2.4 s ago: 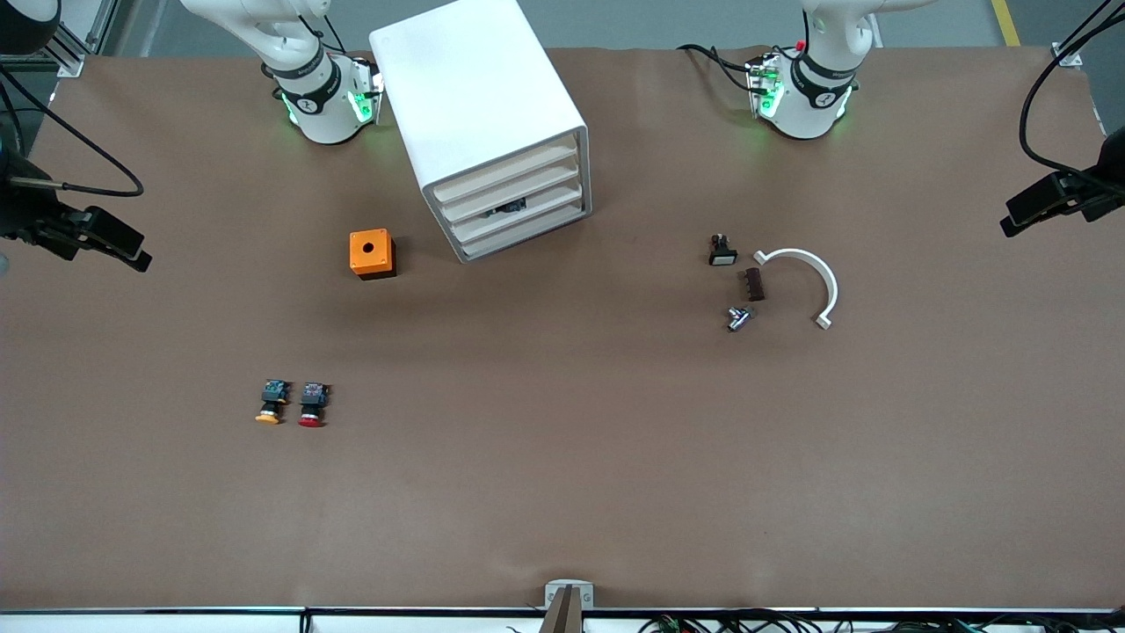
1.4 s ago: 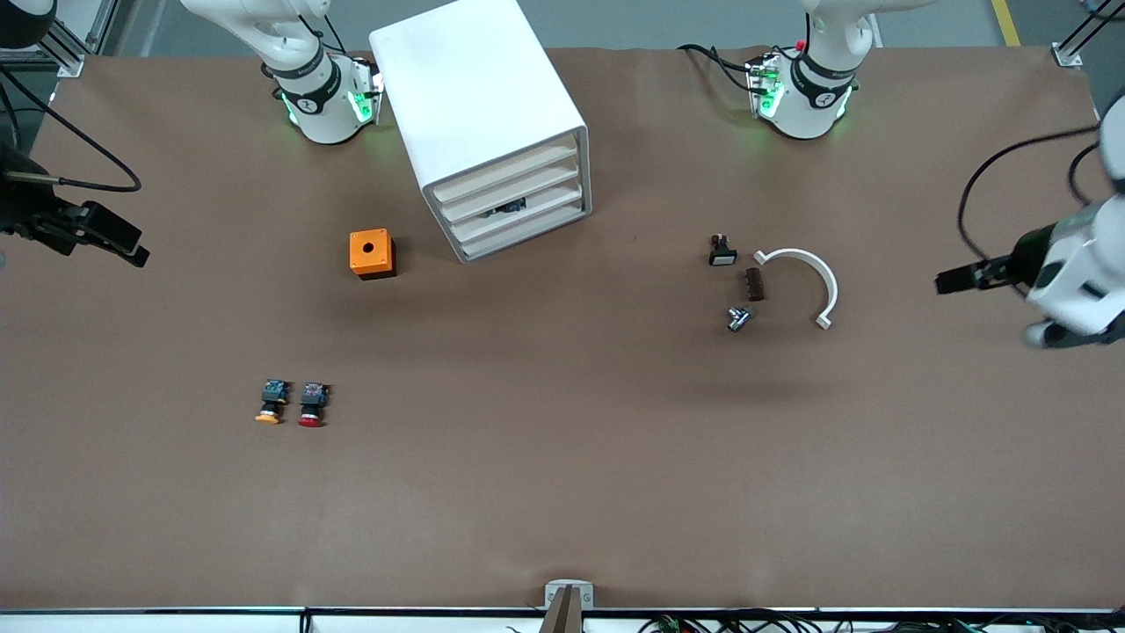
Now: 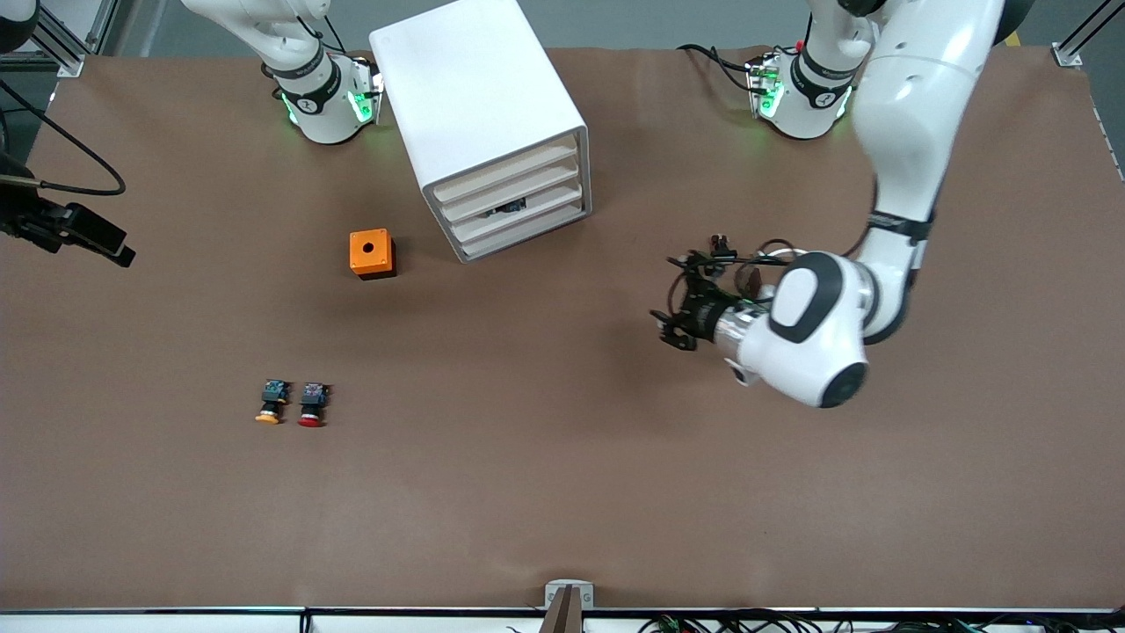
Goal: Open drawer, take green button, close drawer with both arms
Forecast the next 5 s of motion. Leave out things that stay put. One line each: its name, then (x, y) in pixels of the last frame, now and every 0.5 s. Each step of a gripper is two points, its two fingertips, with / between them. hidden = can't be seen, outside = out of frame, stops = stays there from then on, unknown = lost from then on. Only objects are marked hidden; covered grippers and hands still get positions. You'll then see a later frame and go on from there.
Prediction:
white drawer: (503, 174) (503, 174) (503, 174) (505, 179) (521, 210) (531, 231) stops
green push button: (506, 207) (506, 207) (506, 207) (509, 212) (528, 245) (539, 267) stops
robot's left gripper: (656, 310)/(672, 262) (588, 260)/(588, 228) (557, 222)/(550, 201) (545, 198)/(542, 189) (562, 229)/(561, 226) (581, 266)/(580, 258) (616, 320)/(608, 285) (679, 360)/(674, 316) (731, 377)/(733, 325) (752, 378)/(771, 329) (743, 376)/(772, 331)
robot's right gripper: (62, 247)/(128, 260) (67, 248)/(132, 261) (68, 247)/(134, 260) (70, 245)/(135, 258) (58, 244)/(124, 257) (55, 243)/(121, 256) (74, 251)/(137, 263) (154, 265)/(208, 287) (284, 255)/(326, 293) (394, 254)/(422, 297) (478, 253)/(501, 295)

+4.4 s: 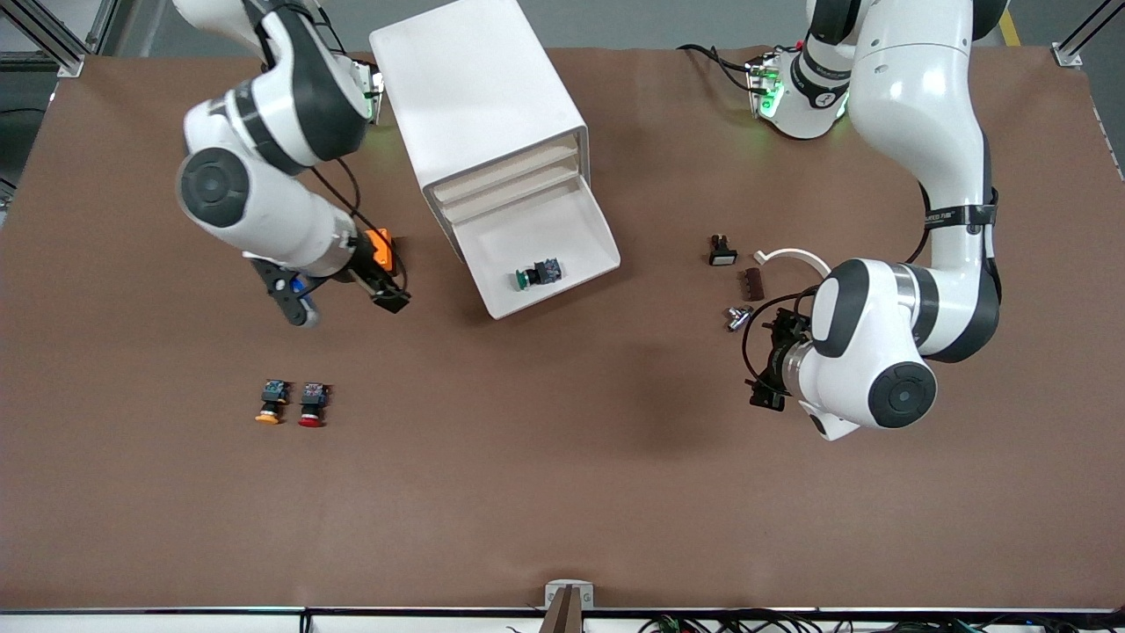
white drawer: (531, 237) (531, 237) (531, 237) (531, 237) (531, 237) (531, 237) (531, 237) (531, 237) (530, 235) (520, 215) (505, 178)
green push button: (538, 274) (538, 274) (538, 274) (538, 274) (538, 274) (538, 275) (522, 290) (468, 329) (407, 365) (366, 385) (345, 401)
robot's left gripper: (751, 379)/(767, 328) (746, 375)/(775, 330) (732, 375)/(764, 332) (733, 379)/(769, 339) (693, 376)/(731, 340) (660, 372)/(698, 338) (614, 373)/(651, 341) (585, 367)/(623, 339) (558, 328)/(594, 300) (532, 297)/(566, 269) (510, 258)/(545, 232)
robot's right gripper: (377, 254)/(407, 297) (469, 253)/(493, 295) (512, 247)/(534, 287) (526, 248)/(548, 287) (532, 253)/(551, 286) (539, 263)/(550, 281) (531, 270)/(547, 284) (467, 313)/(487, 325) (401, 352)/(423, 359) (351, 372)/(374, 377) (337, 389)/(359, 392)

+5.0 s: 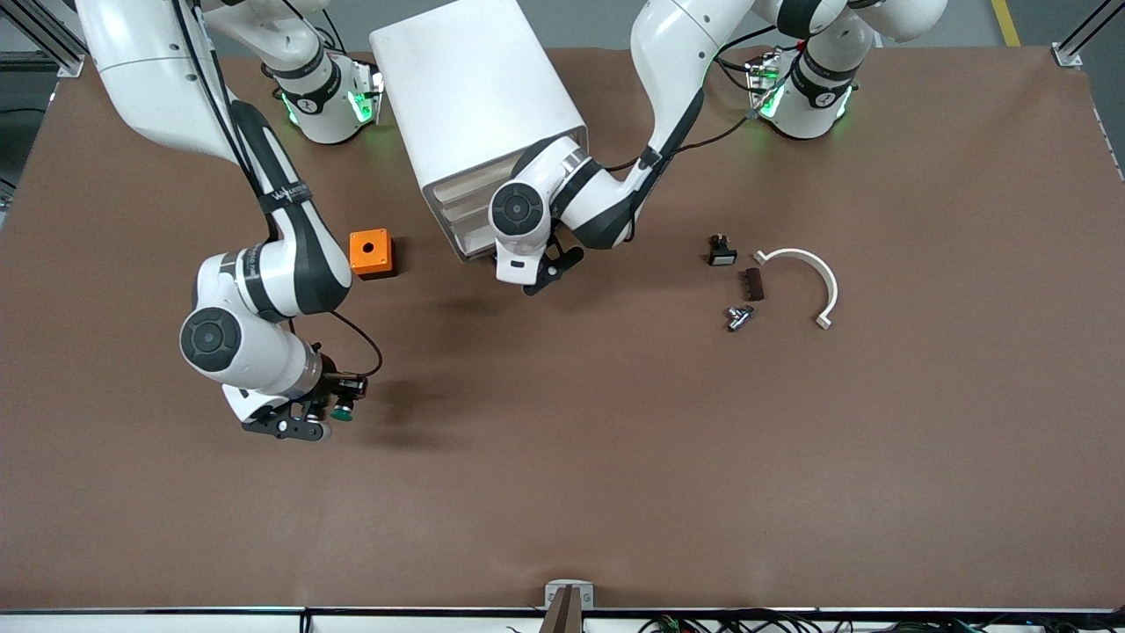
robot's left gripper: (510, 257)/(545, 231) (504, 249)/(539, 223) (529, 303)/(563, 272) (597, 370)/(627, 331) (705, 411)/(741, 368) (830, 407)/(876, 368) (937, 359)/(989, 323) (979, 292)/(1047, 272) (980, 285)/(1048, 266) (974, 273)/(1048, 259) (973, 244)/(1043, 231)
robot's right gripper: (337, 389)/(358, 392) (340, 393)/(360, 395) (345, 396)/(365, 398) (318, 403)/(363, 408) (226, 389)/(274, 400) (165, 339)/(219, 351) (123, 295)/(182, 307) (97, 244)/(160, 257) (70, 213)/(138, 226) (63, 218)/(132, 232) (62, 235)/(131, 249)

